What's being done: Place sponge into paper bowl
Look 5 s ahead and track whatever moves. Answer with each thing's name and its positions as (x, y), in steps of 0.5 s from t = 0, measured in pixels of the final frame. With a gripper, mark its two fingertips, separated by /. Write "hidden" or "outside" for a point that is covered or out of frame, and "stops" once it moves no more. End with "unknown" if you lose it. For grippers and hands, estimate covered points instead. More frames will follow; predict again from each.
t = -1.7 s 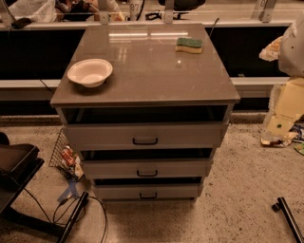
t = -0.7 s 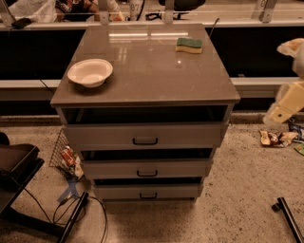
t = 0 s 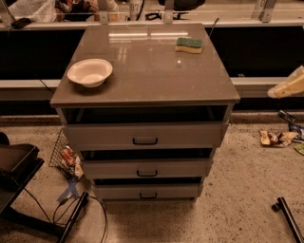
green and yellow sponge: (189, 46) (189, 46) (189, 46) (189, 46) (189, 46) (189, 46) (189, 46) (189, 46) (189, 46) (184, 46) (173, 47)
robot gripper: (270, 94)/(302, 33) (263, 77)/(302, 25) (243, 59)/(289, 16) (219, 41)/(267, 7) (204, 35)/(251, 8) (192, 36)/(235, 16) (185, 43)/(224, 25) (180, 50)/(215, 31) (177, 54)/(208, 36) (177, 55)/(199, 41) (177, 53)/(187, 46)

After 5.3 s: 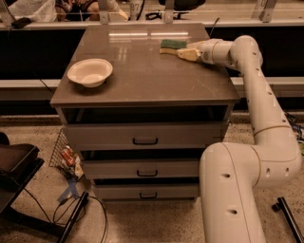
robot gripper: (178, 53)/(187, 46) (178, 53)/(187, 46) (178, 53)/(187, 46) (178, 53)/(187, 46) (178, 53)/(187, 46) (178, 53)/(187, 46) (178, 53)/(187, 46) (178, 53)/(196, 42) (178, 53)/(193, 43) (178, 52)/(187, 45) (179, 51)/(187, 45)

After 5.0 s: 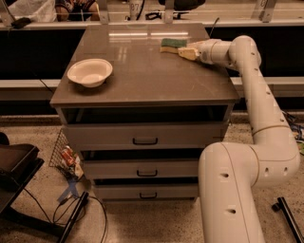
green and yellow sponge: (173, 46) (178, 38) (186, 21) (184, 21) (179, 23) (177, 19) hidden hidden hidden (132, 25) (115, 43)
robot gripper: (179, 51)/(187, 45) (184, 41)/(191, 34) (192, 24)/(199, 16) (190, 24)/(197, 16) (185, 25)/(192, 17) (182, 20)/(190, 12) outside outside outside (140, 27)/(149, 17) (122, 45)/(131, 36)

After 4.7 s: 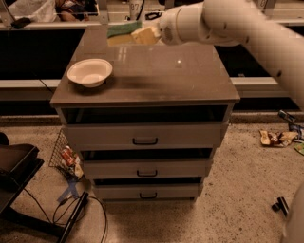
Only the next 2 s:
green and yellow sponge: (125, 34) (110, 47) (103, 55) (101, 59) (98, 63)
robot gripper: (133, 35)/(142, 26) (117, 49)/(126, 41) (110, 57)/(119, 48) (108, 60)/(116, 52) (105, 64)/(113, 55)

